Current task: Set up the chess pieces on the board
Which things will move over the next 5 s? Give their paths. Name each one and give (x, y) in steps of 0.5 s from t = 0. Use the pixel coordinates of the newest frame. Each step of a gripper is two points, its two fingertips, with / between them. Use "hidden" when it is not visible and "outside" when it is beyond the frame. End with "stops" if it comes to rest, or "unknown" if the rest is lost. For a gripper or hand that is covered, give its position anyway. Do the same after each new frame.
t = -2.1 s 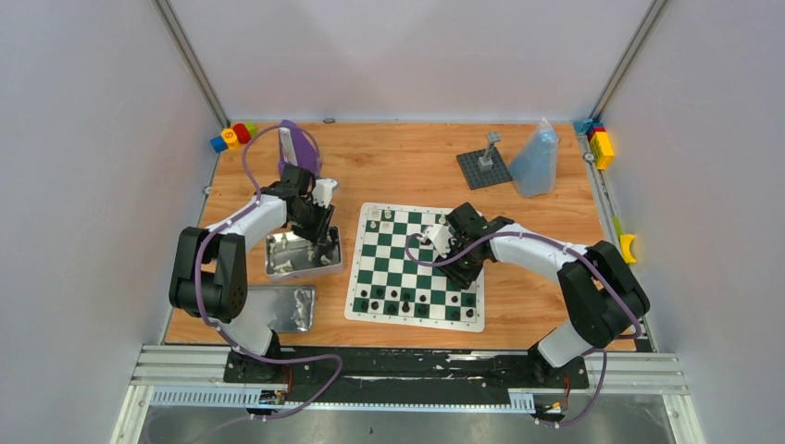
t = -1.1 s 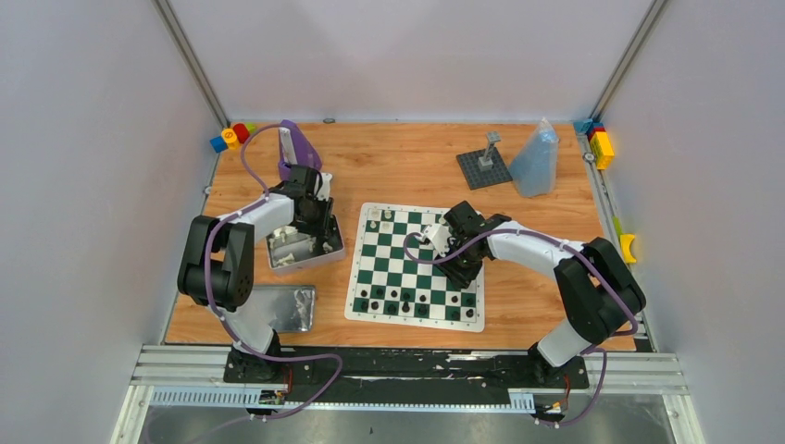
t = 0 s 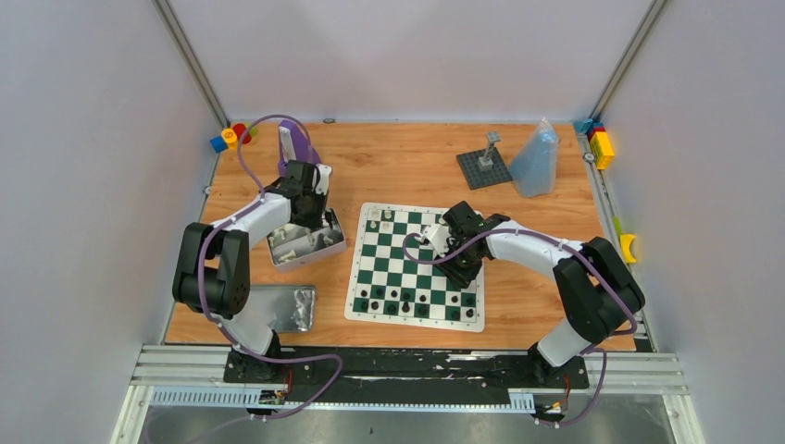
robot's left gripper: (319, 224)/(319, 224) (314, 217)/(320, 220) (324, 220)/(333, 226) (327, 223)/(336, 227) (326, 222)/(328, 223) (320, 218)/(320, 218) (323, 221)/(323, 221) (337, 227)/(337, 227) (320, 239)/(323, 246) (282, 293)/(288, 305) (273, 305)/(281, 325)
robot's right gripper: (456, 288)/(460, 280) (456, 288)/(460, 280) (456, 288)/(460, 280) (456, 288)/(460, 280) (456, 288)/(460, 280) (456, 288)/(460, 281) (455, 285)/(458, 278) (433, 241)/(438, 232) (429, 245)/(434, 235) (431, 256)/(436, 247) (432, 258)/(436, 249)

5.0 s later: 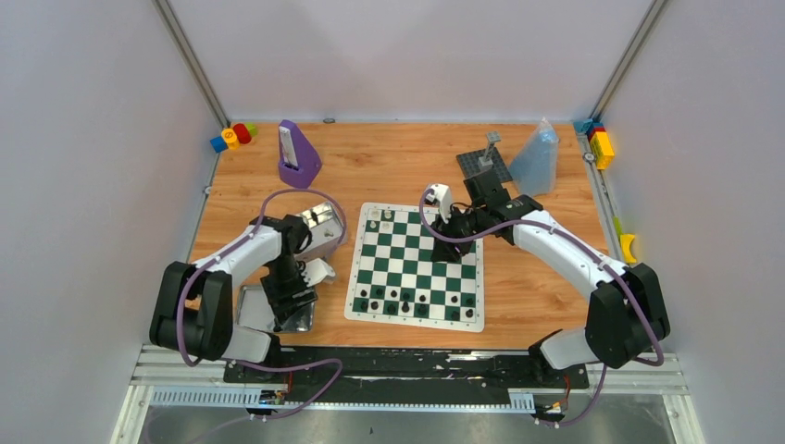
black chess piece: (276, 324) hidden hidden hidden hidden hidden hidden hidden (280, 294) hidden hidden
robot's left gripper: (272, 305)/(281, 325) (271, 305)/(277, 334) (274, 296)/(279, 323) (275, 297)/(279, 315) (284, 290)/(287, 301) (284, 284)/(289, 303) (287, 286)/(290, 299) (290, 282)/(293, 293) (292, 285)/(293, 291) (291, 278)/(292, 284) (303, 272)/(305, 277)

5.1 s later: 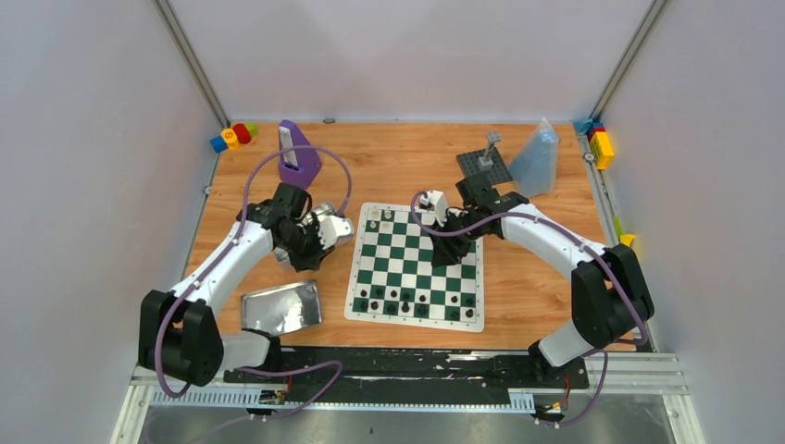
black chess piece: hidden (369, 237) (407, 208) (418, 197) (420, 199) (423, 201) (428, 203) (430, 204) hidden hidden hidden
robot's left gripper: (317, 264)/(318, 269) (374, 233)/(375, 235) (410, 201)/(411, 201) (420, 191)/(421, 190) (421, 192)/(422, 190) (422, 193)/(423, 192) (418, 194)/(422, 192) (379, 188)/(398, 194) (305, 172)/(335, 183) stops
robot's right gripper: (433, 264)/(437, 257) (436, 235)/(441, 229) (421, 219)/(426, 212) (416, 217)/(423, 208) (416, 209)/(423, 202) (417, 204)/(421, 199) (419, 203)/(421, 202) (438, 228)/(440, 226) (470, 272)/(471, 269) (482, 267)/(481, 264) (477, 268)/(476, 259)

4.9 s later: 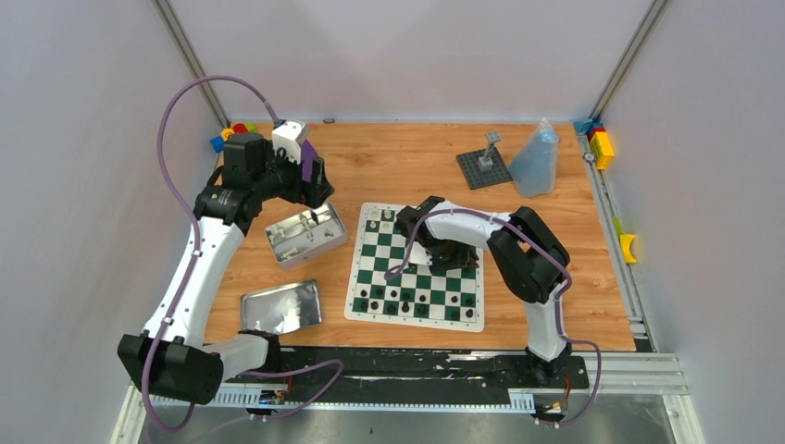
robot's left gripper: (302, 177)/(332, 188) (302, 175)/(332, 188) (299, 174)/(330, 187) (300, 177)/(330, 190) (300, 177)/(330, 190) (300, 177)/(331, 190) (300, 177)/(331, 190) (297, 177)/(328, 190) (288, 178)/(321, 190) stops
robot's right gripper: (478, 266)/(477, 260) (468, 271)/(468, 259) (449, 261)/(455, 248) (453, 268)/(462, 256) (457, 267)/(466, 257) (463, 269)/(469, 263) (466, 267)/(469, 264) (456, 267)/(458, 265) (442, 305)/(442, 302) (439, 314)/(439, 311) (438, 312)/(438, 309)

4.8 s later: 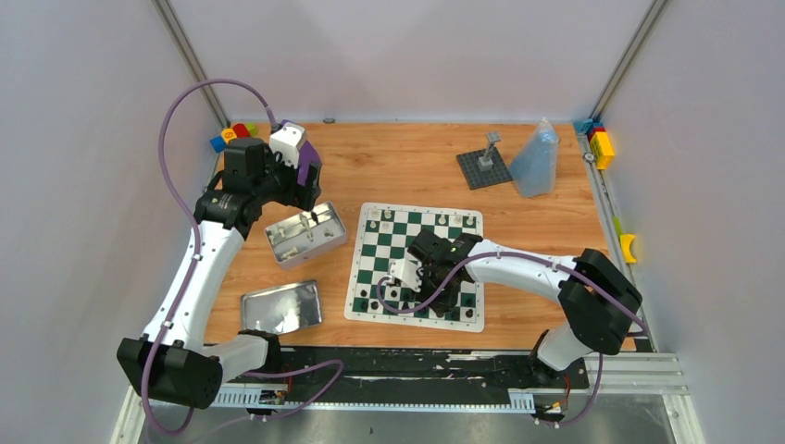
metal tin of white chess pieces: (307, 235) (307, 235) (307, 235) (307, 235) (306, 235) (305, 234) (305, 234) (305, 234) (303, 234) (296, 222) (289, 210)
robot's left gripper: (287, 177)/(319, 190) (286, 177)/(319, 190) (285, 185)/(317, 200) (302, 214)/(318, 223) (310, 215)/(324, 218) (308, 214)/(324, 215) (306, 221)/(321, 222) (290, 225)/(306, 232) (271, 240)/(284, 249) (266, 211)/(276, 222) (261, 183)/(276, 197)
robot's right gripper: (439, 312)/(439, 309) (437, 311)/(437, 308) (431, 306)/(434, 286) (432, 263)/(438, 248) (436, 259)/(443, 245) (437, 265)/(444, 252) (439, 270)/(445, 257) stops

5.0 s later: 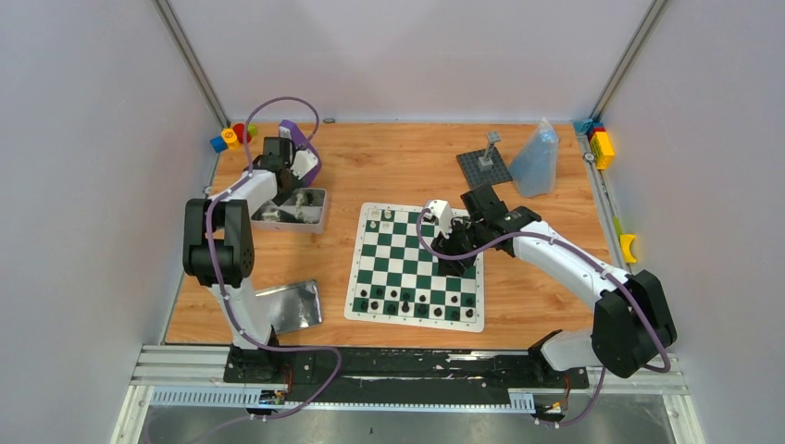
robot's left gripper: (261, 183)/(276, 197) (289, 196)/(303, 202) (304, 208)/(315, 209) (304, 204)/(315, 205) (306, 197)/(314, 198) (310, 198)/(311, 198) (305, 204)/(305, 204) (339, 208)/(339, 208) (391, 225)/(391, 225) (400, 230)/(400, 230) (400, 230)/(400, 230)
robot's right gripper: (439, 273)/(445, 260) (439, 273)/(445, 261) (439, 274)/(445, 262) (439, 274)/(445, 262) (439, 275)/(445, 263) (439, 276)/(445, 263) (439, 277)/(445, 264) (427, 248)/(433, 235) (411, 230)/(414, 221) (408, 227)/(410, 220) (403, 228)/(404, 223)

